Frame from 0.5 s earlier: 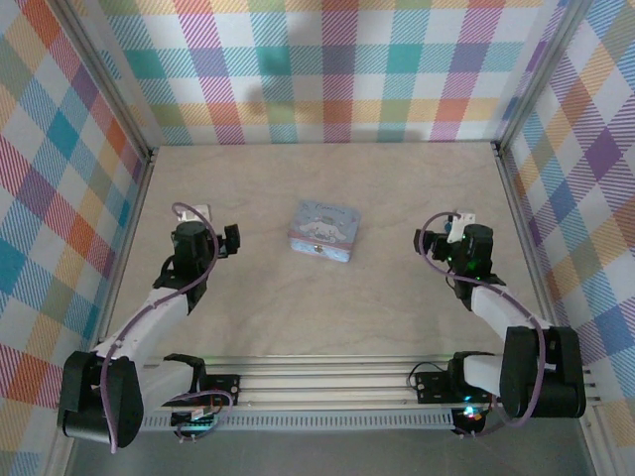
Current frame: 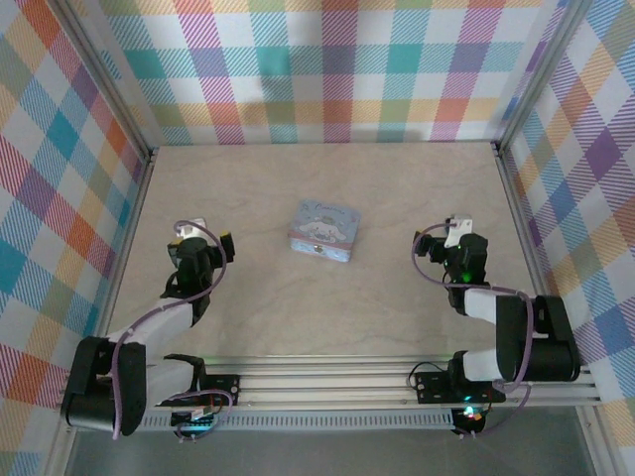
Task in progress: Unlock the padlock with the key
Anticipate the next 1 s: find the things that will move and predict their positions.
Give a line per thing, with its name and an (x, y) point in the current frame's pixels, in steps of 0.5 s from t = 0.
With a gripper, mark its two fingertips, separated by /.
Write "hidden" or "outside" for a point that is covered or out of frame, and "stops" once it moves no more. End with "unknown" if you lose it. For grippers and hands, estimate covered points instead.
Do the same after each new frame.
robot's left gripper: (184, 240)/(220, 234) (193, 241)/(227, 237) (200, 233)/(234, 230)

